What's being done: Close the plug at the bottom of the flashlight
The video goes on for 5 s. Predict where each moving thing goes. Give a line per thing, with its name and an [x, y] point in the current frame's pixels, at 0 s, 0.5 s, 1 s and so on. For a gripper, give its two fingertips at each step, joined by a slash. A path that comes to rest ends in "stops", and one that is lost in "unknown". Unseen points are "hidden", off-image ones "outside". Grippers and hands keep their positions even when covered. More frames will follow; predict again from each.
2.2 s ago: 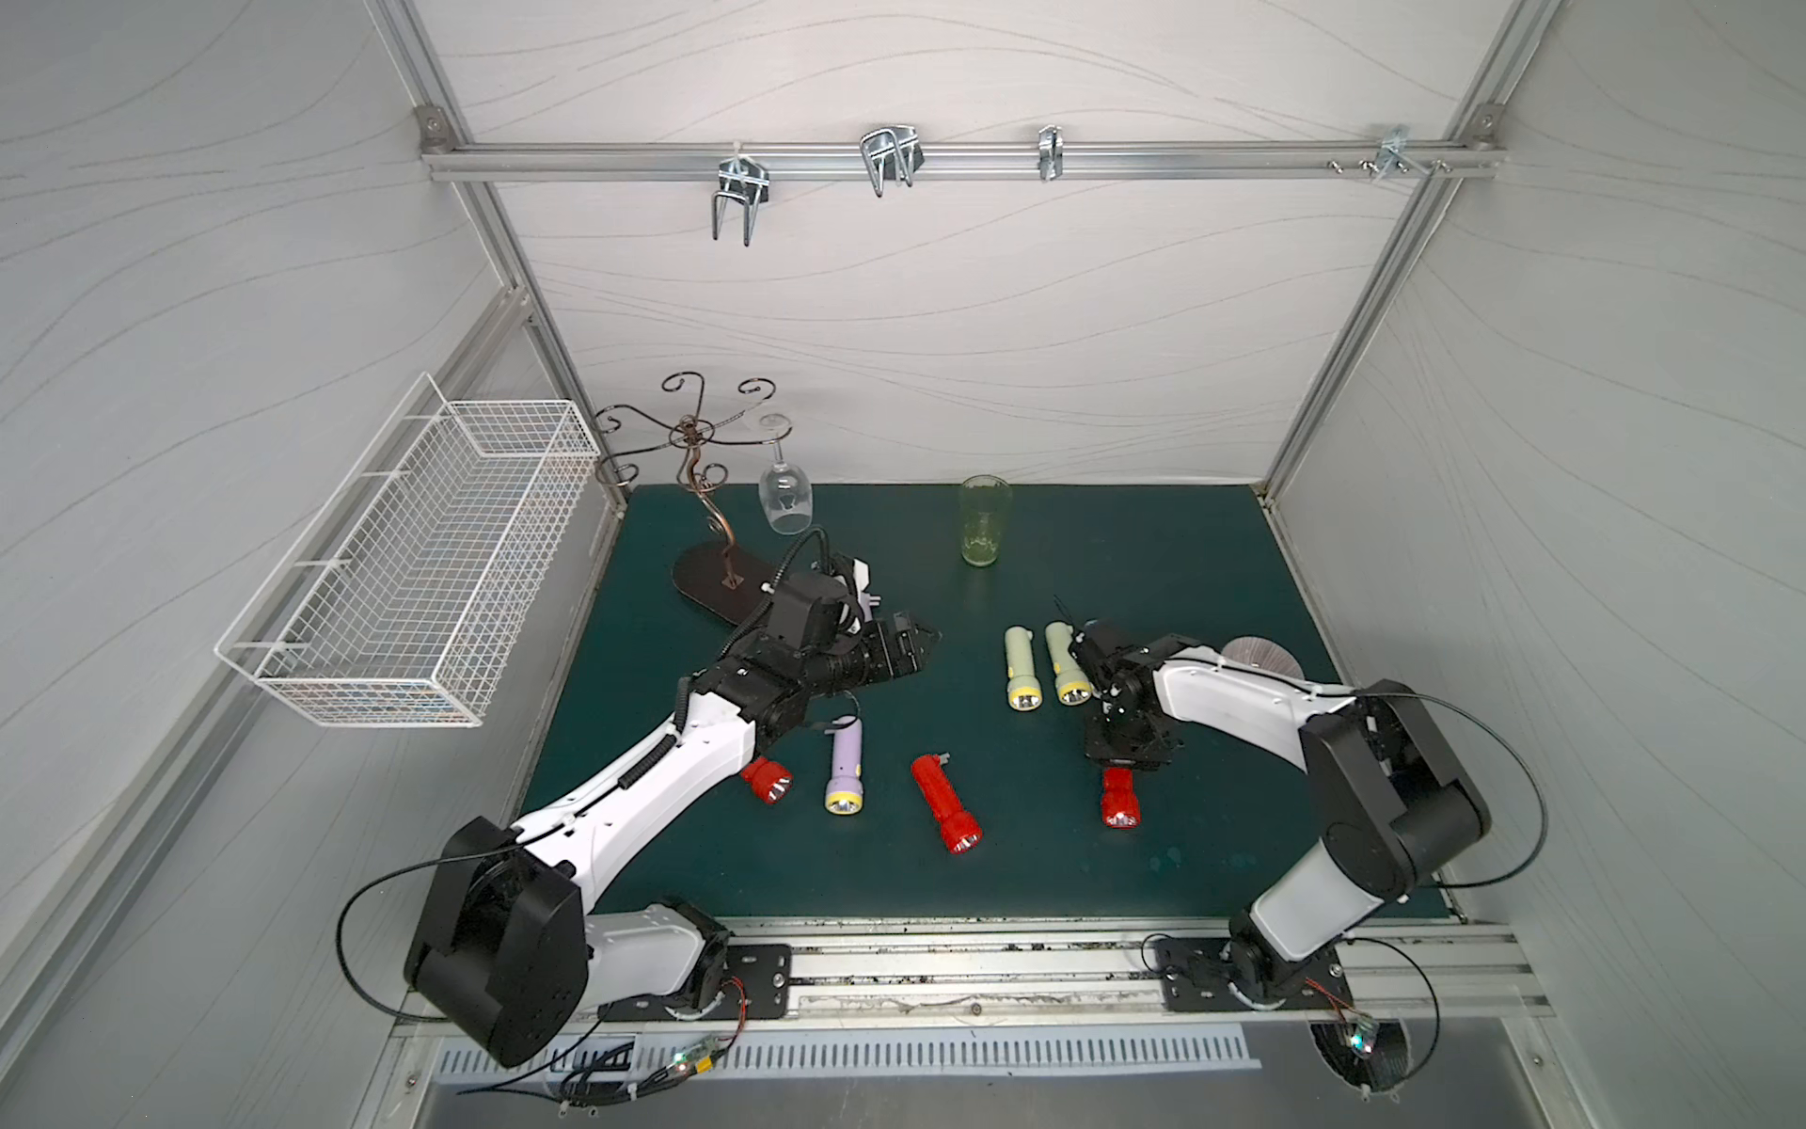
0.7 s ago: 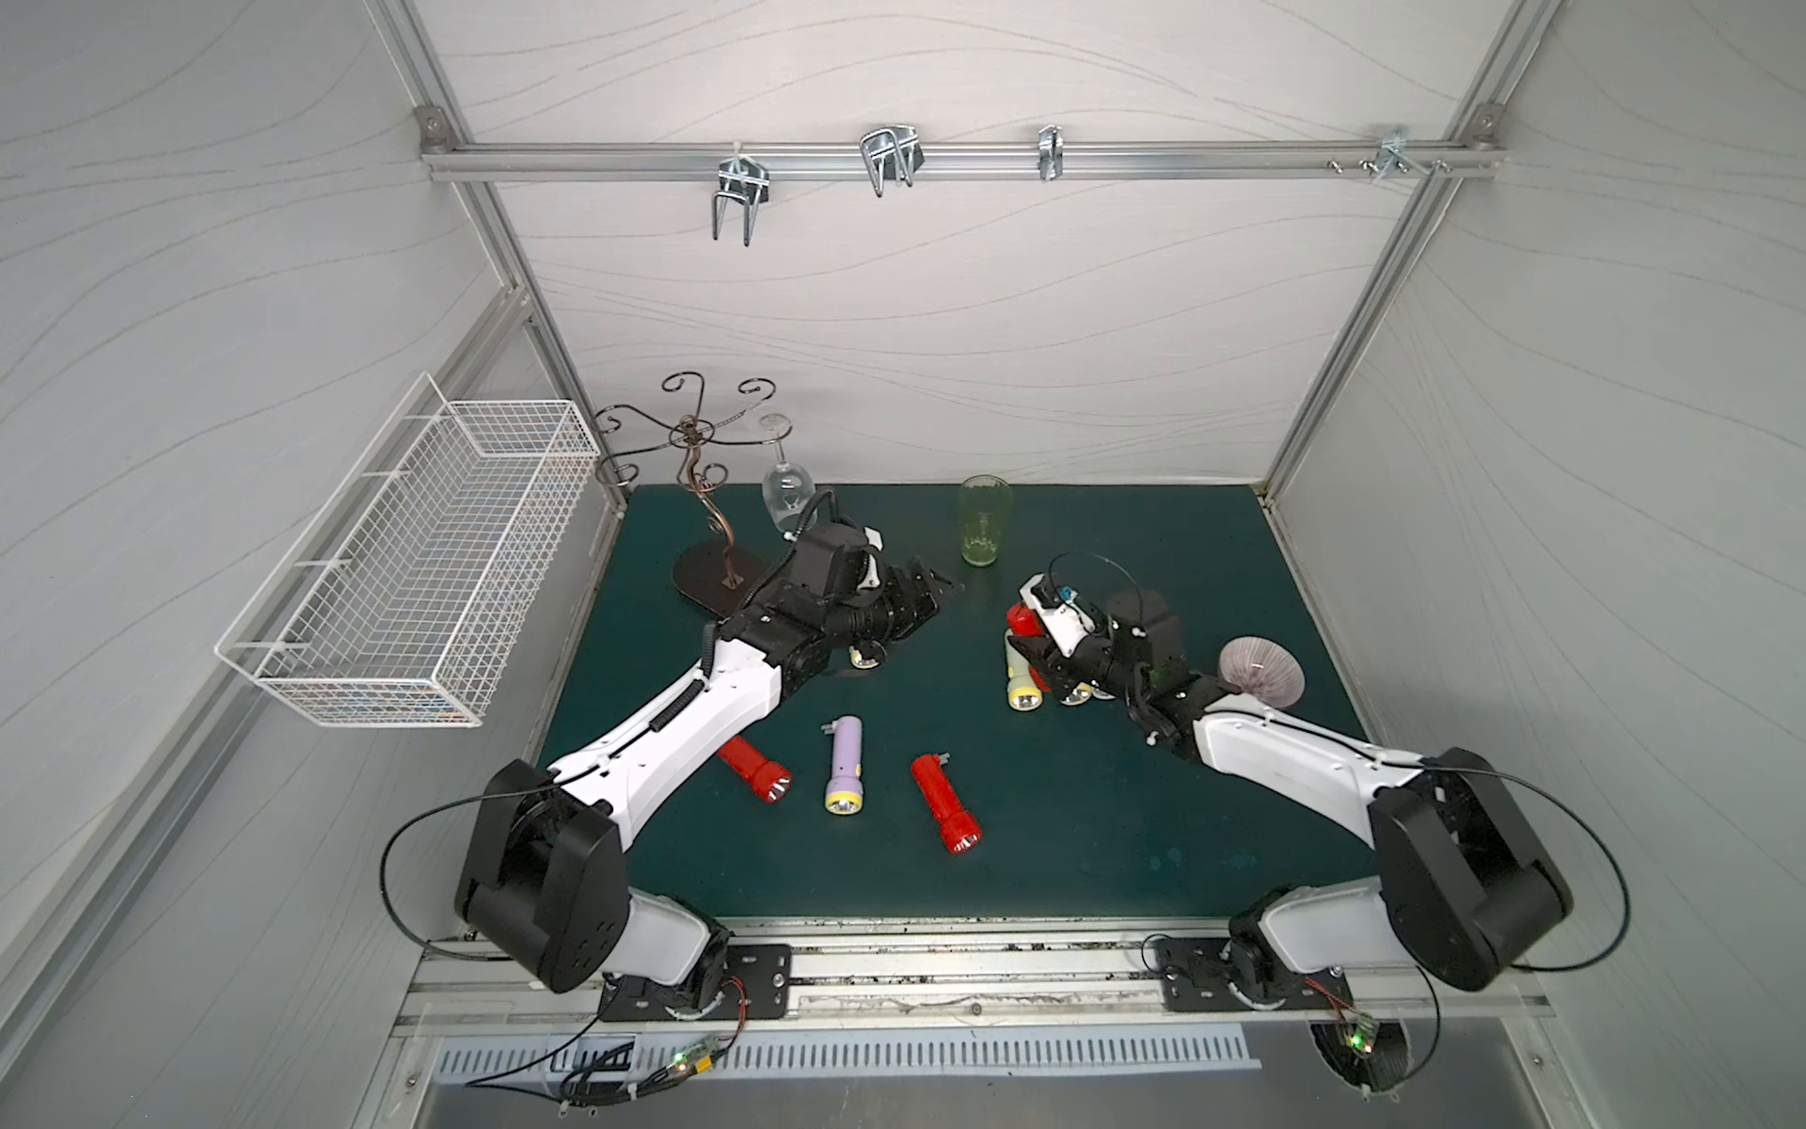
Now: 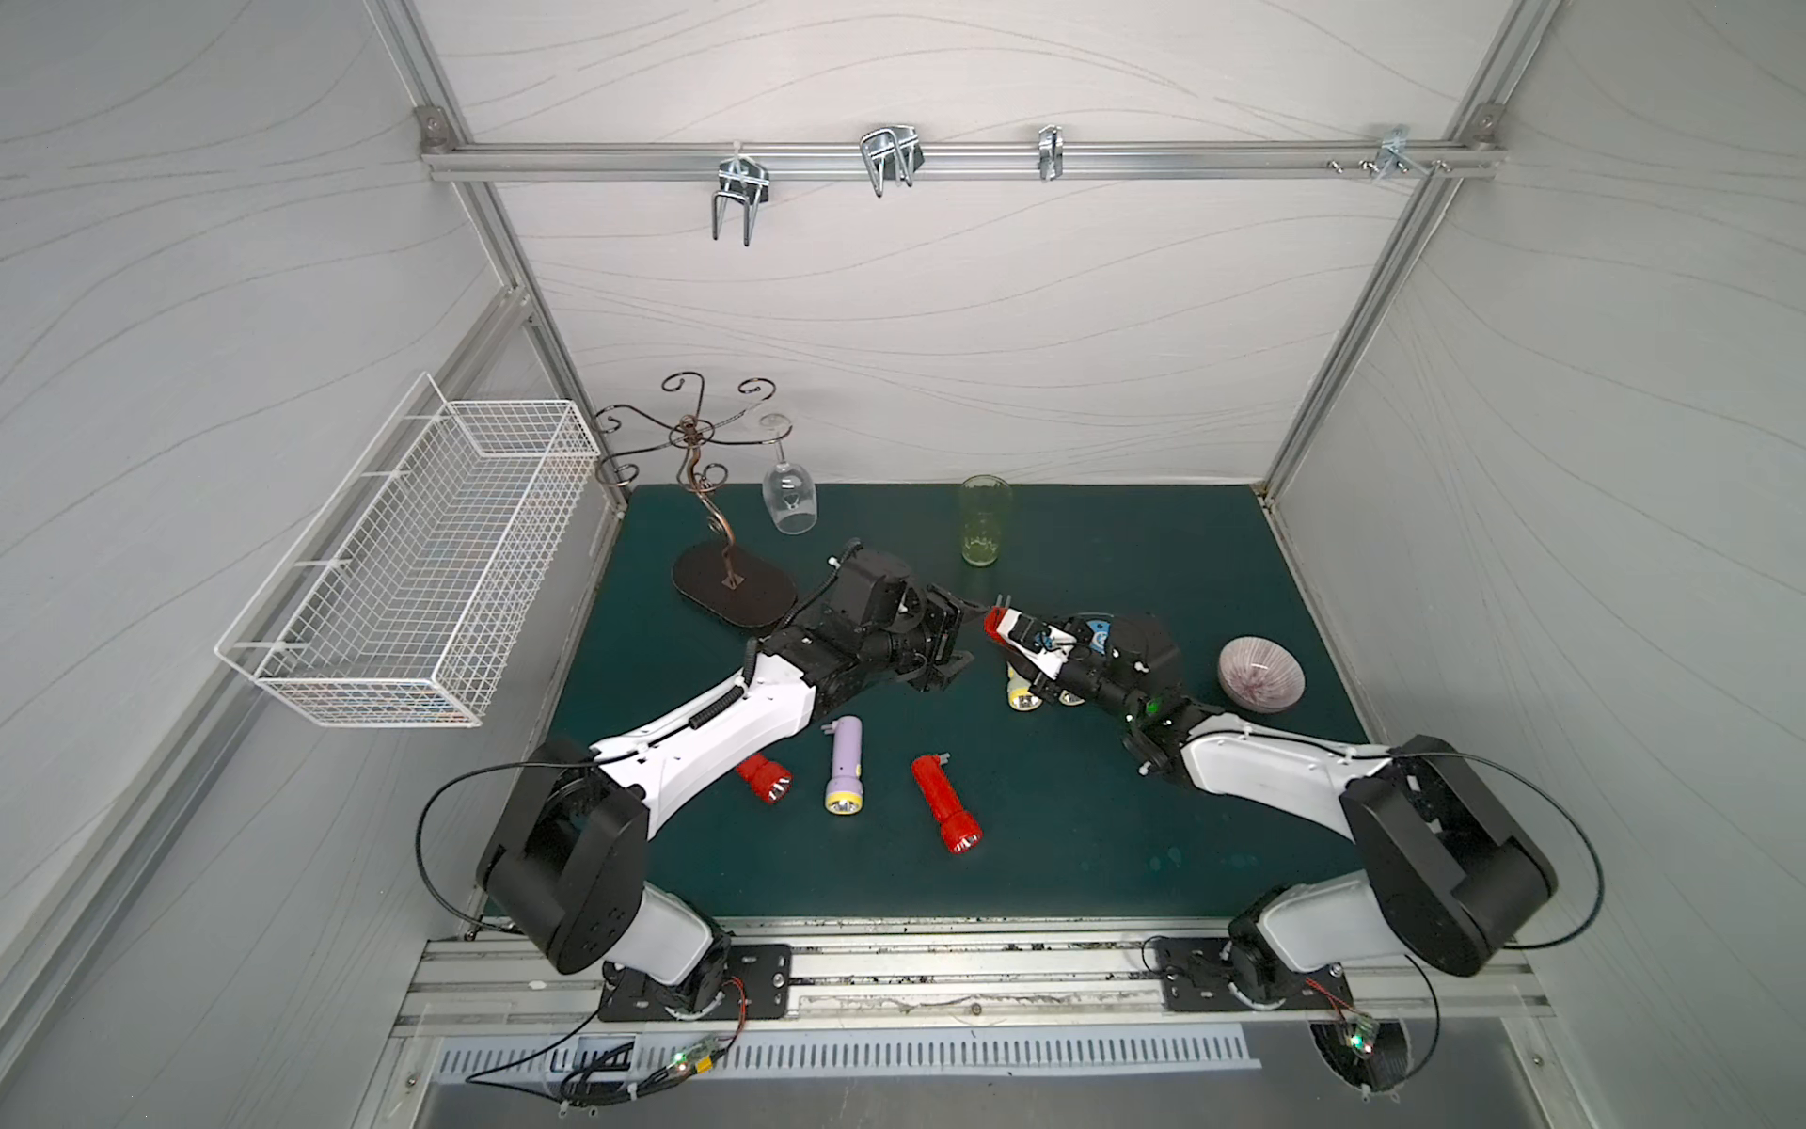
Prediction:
red flashlight: [1027, 649] [1022, 654] [1019, 659] [1019, 660] [1019, 658] [1013, 660] [996, 655] [976, 637] [967, 657] [976, 669] [968, 672]
left gripper: [979, 612]/[971, 604] [983, 619]/[977, 611] [985, 622]/[979, 614] [986, 625]/[980, 616] [988, 627]/[982, 618] [971, 632]/[965, 624] [900, 615]/[892, 607] [845, 607]/[837, 598] [821, 600]/[812, 589] stops
right gripper: [1002, 644]/[1019, 624] [997, 649]/[1014, 629] [993, 653]/[1010, 633] [993, 654]/[1010, 634] [993, 652]/[1010, 632] [988, 655]/[1005, 635] [971, 652]/[988, 632] [955, 630]/[982, 617] [949, 646]/[982, 641] [959, 656]/[993, 655] [949, 642]/[992, 642]

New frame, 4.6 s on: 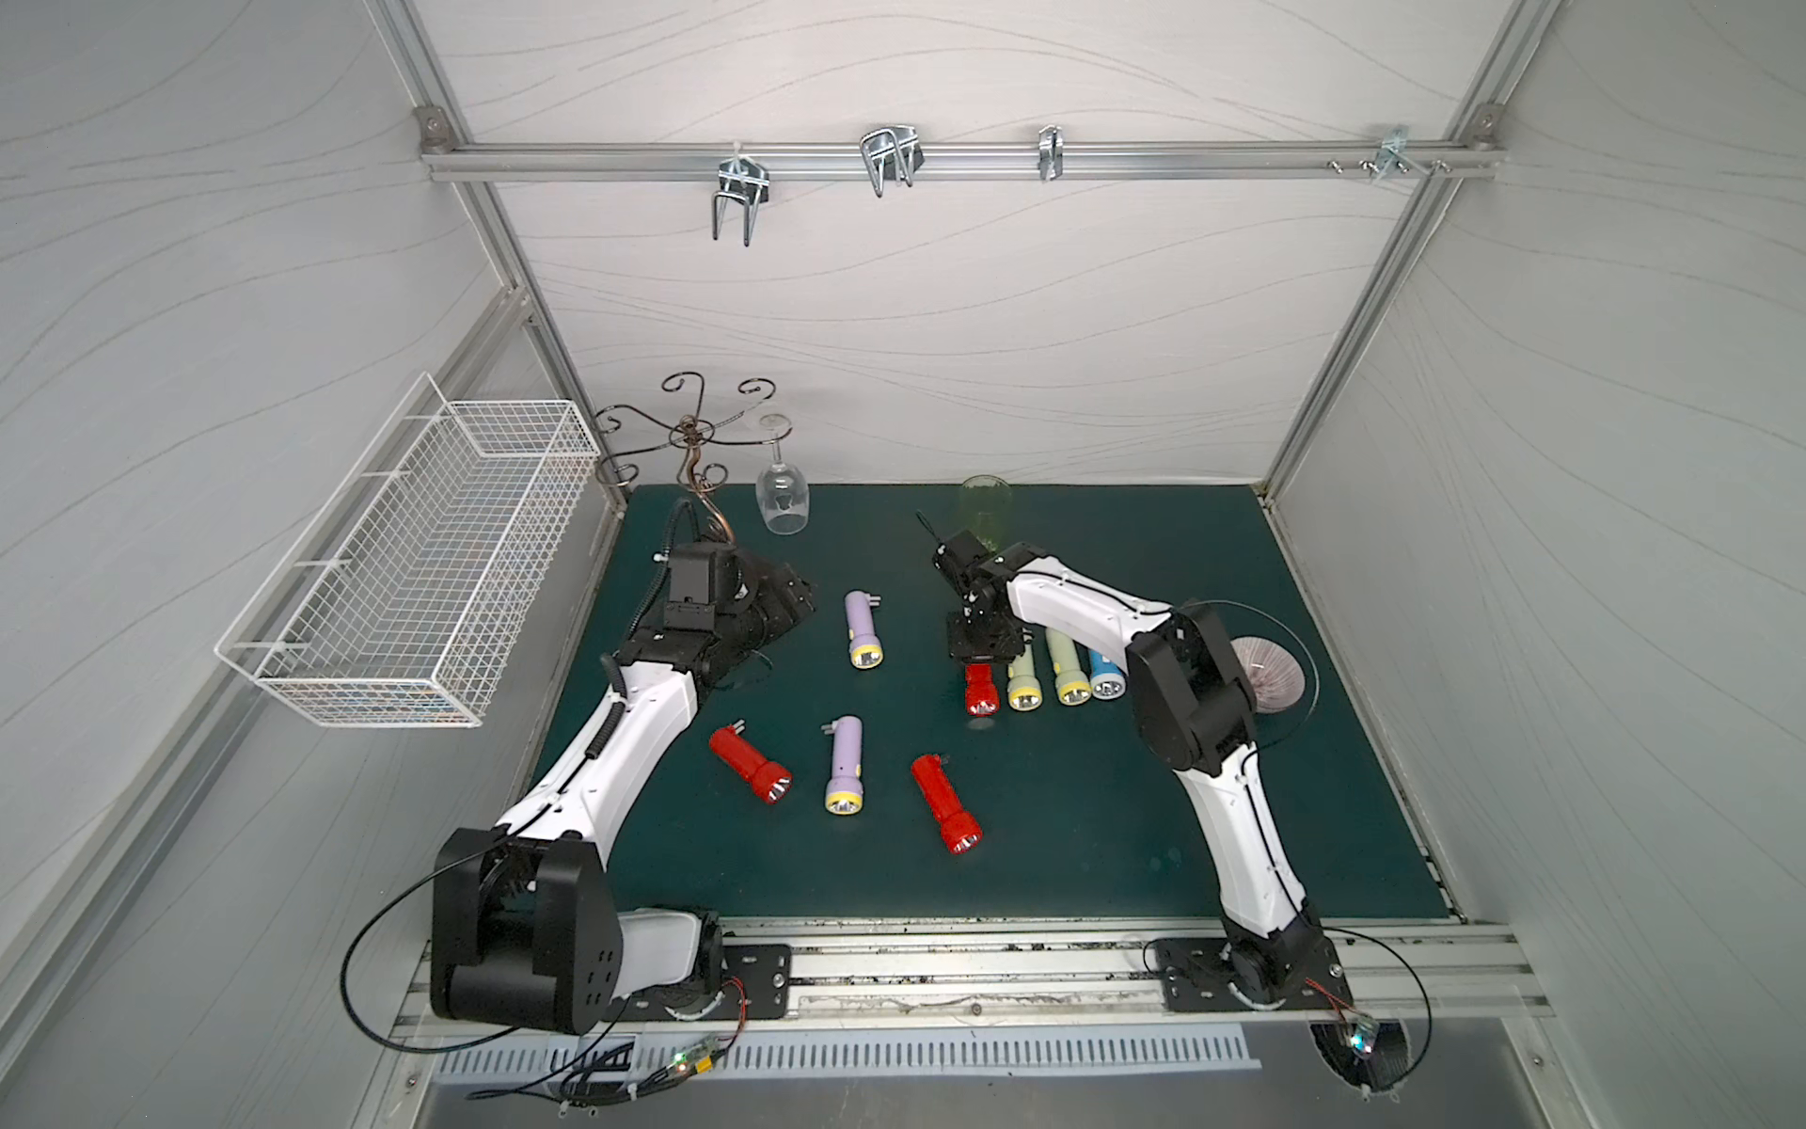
red flashlight: [945, 804] [945, 804] [945, 804] [945, 804] [945, 804] [943, 804] [952, 755] [981, 700] [1004, 668] stops
left gripper: [818, 598]/[810, 587] [818, 598]/[810, 587] [844, 624]/[834, 613] [832, 666]/[821, 655] [807, 675]/[796, 663] [807, 675]/[796, 663] [825, 659]/[814, 647] [881, 632]/[872, 623] [935, 619]/[927, 611] [966, 628]/[960, 622] [979, 634]/[974, 625]
right gripper: [962, 658]/[996, 658] [945, 638]/[990, 638] [949, 695]/[991, 686] [922, 778]/[962, 762] [918, 801]/[955, 782] [920, 799]/[952, 782] [929, 751]/[958, 732] [957, 696]/[980, 678] [977, 664]/[997, 646] stops

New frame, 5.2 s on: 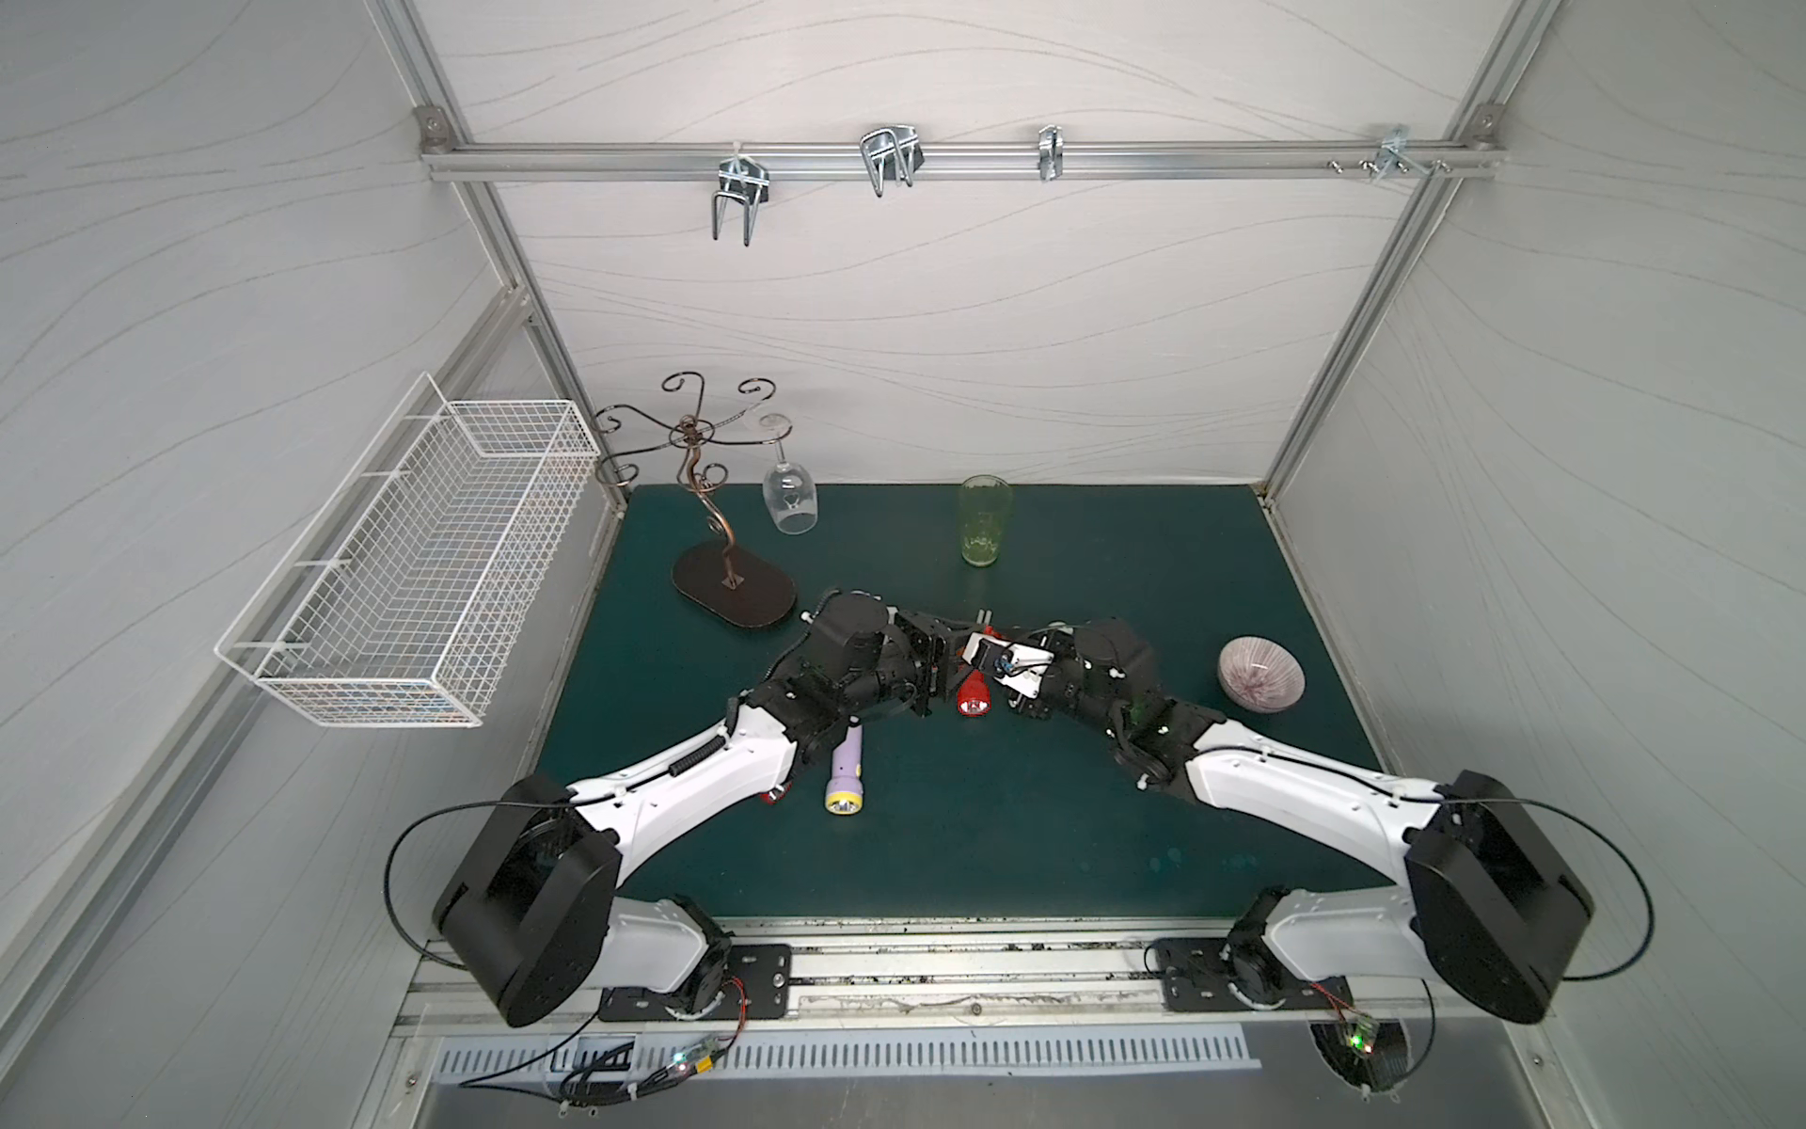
left gripper: [979, 632]/[974, 624] [982, 629]/[976, 624] [988, 627]/[982, 621] [983, 629]/[977, 623] [965, 618]/[959, 612] [967, 626]/[961, 621] [970, 633]/[964, 627] [971, 640]/[965, 633] [959, 641]/[953, 633] [940, 638]/[934, 629] [956, 642]/[950, 633]

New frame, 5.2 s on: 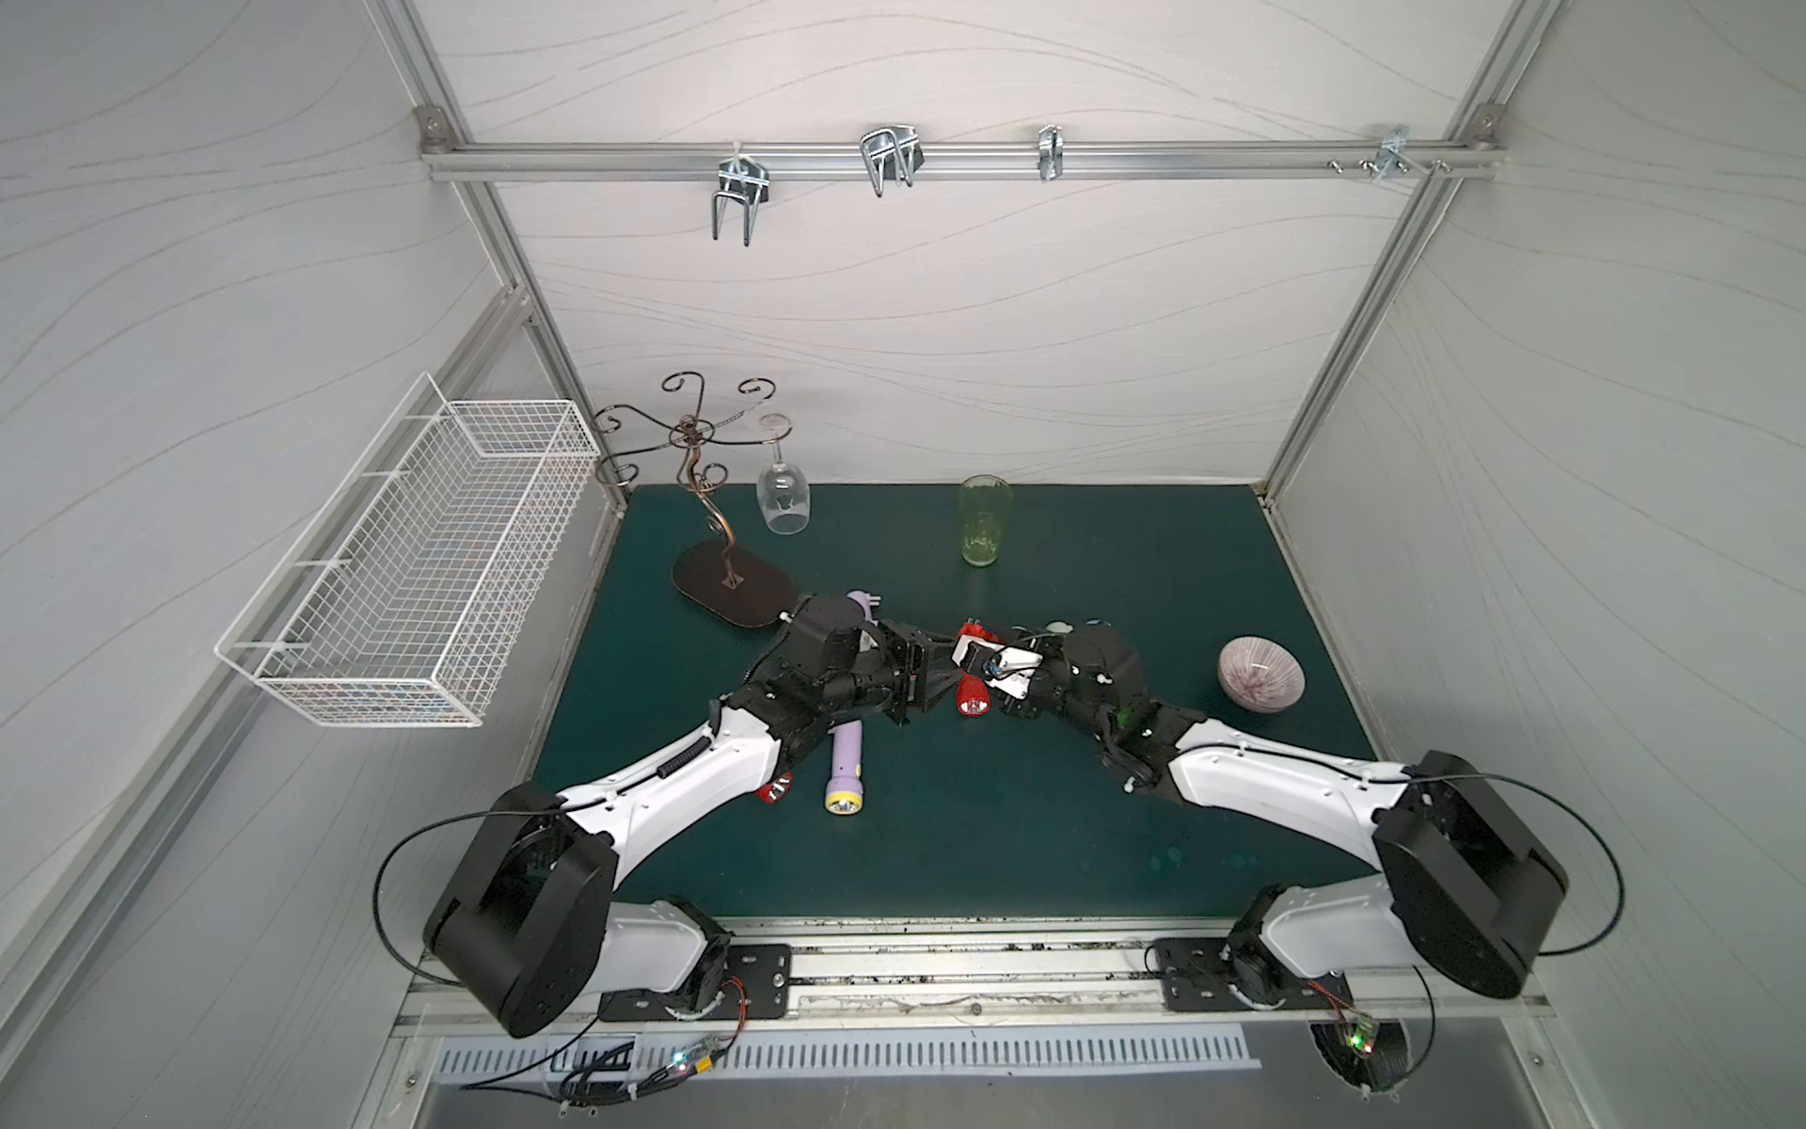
left gripper: [962, 644]/[957, 635] [962, 644]/[957, 635] [962, 644]/[957, 635] [962, 644]/[957, 635] [960, 639]/[955, 631] [957, 641]/[951, 632] [957, 639]/[951, 631] [958, 638]/[952, 630] [962, 643]/[956, 634] [953, 651]/[948, 642] [915, 640]/[909, 631]

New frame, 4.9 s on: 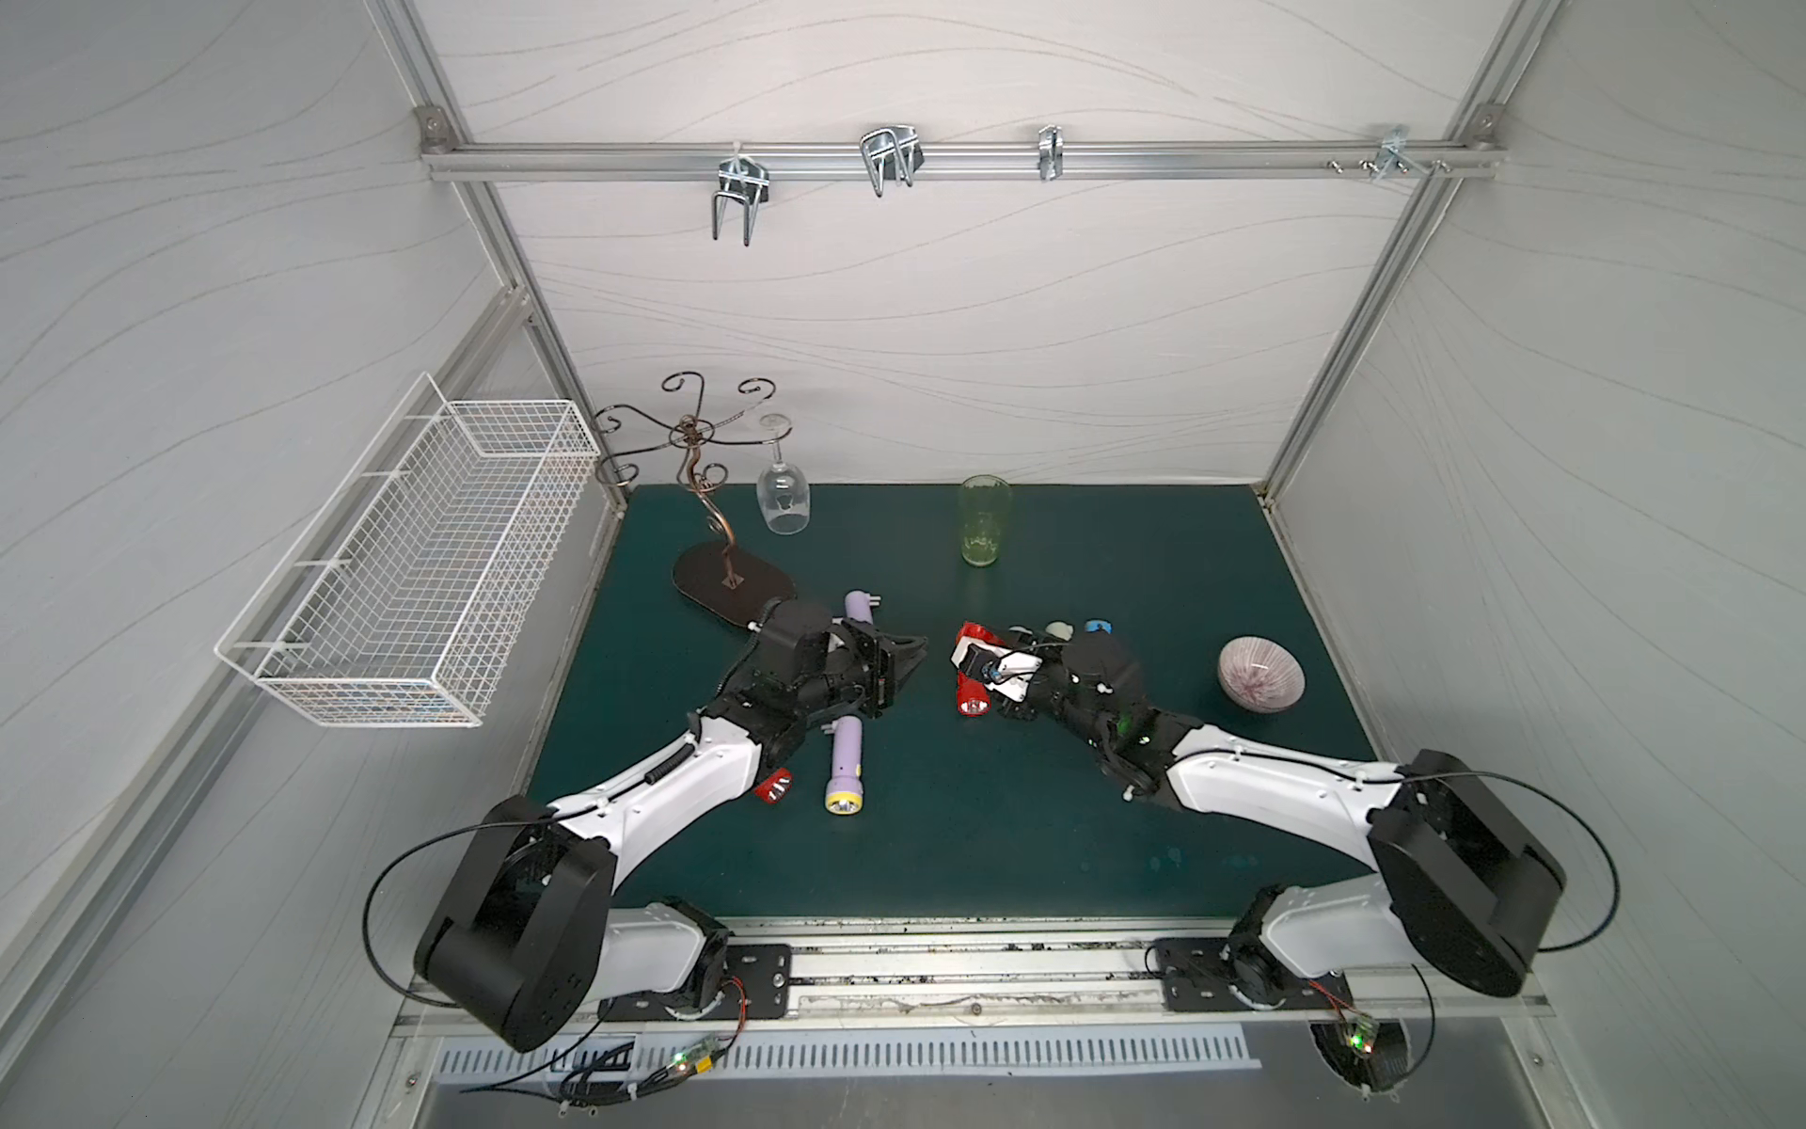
red flashlight: [1002, 660] [1042, 668] [1093, 682] [1121, 742] [1121, 788] stops
left gripper: [928, 646]/[923, 638] [863, 613]/[855, 605] [849, 602]/[841, 594] [854, 594]/[843, 584] [846, 588]/[835, 577] [839, 585]/[828, 574] [849, 602]/[840, 591] [877, 614]/[841, 611] stops
right gripper: [971, 660]/[990, 641] [1011, 653]/[1035, 638] [1068, 670]/[1098, 660] [1101, 733]/[1134, 729] [1104, 775]/[1138, 774] [1096, 777]/[1142, 777] [1084, 738]/[1136, 740] [1083, 703]/[1121, 708] [1080, 690]/[1112, 701] [1076, 682]/[1105, 698] [1066, 667]/[1092, 690]

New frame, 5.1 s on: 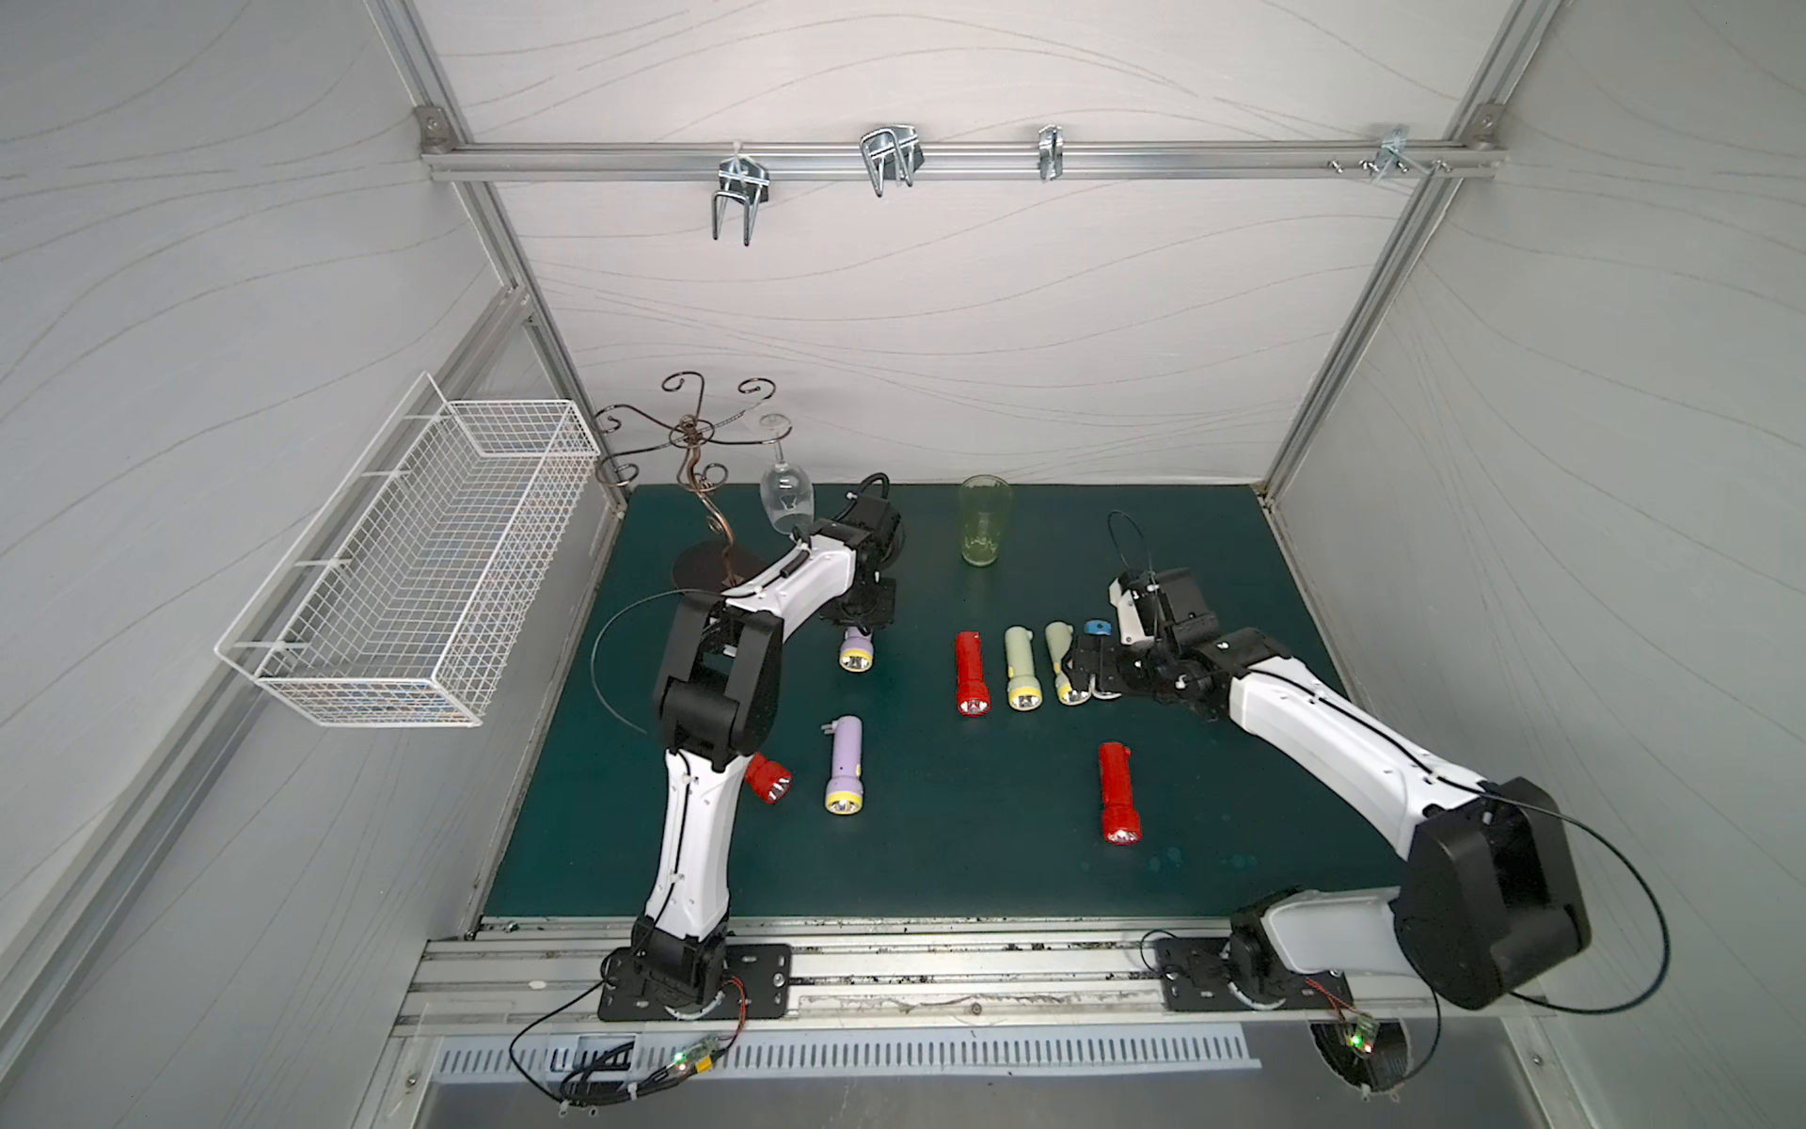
lavender flashlight: [858, 632] [897, 627] [929, 663] [946, 683] [948, 683] [944, 686] [940, 689] [934, 708] [922, 668] stops
left gripper: [878, 627]/[847, 624] [914, 621]/[886, 615] [946, 665]/[923, 652] [963, 688]/[943, 672] [965, 686]/[945, 672] [961, 688]/[941, 674] [957, 692]/[937, 677] [951, 714]/[928, 697] [939, 672]/[914, 662] [926, 663]/[895, 660] [931, 666]/[897, 666]
right gripper: [1064, 663]/[1089, 689] [1036, 593]/[1055, 629] [1023, 584]/[1030, 622] [1003, 591]/[1005, 629] [974, 617]/[982, 652] [962, 625]/[971, 648] [951, 629]/[962, 641] [962, 618]/[971, 638] [1005, 639]/[1030, 668] [1055, 618]/[1078, 660] [1055, 621]/[1078, 663]

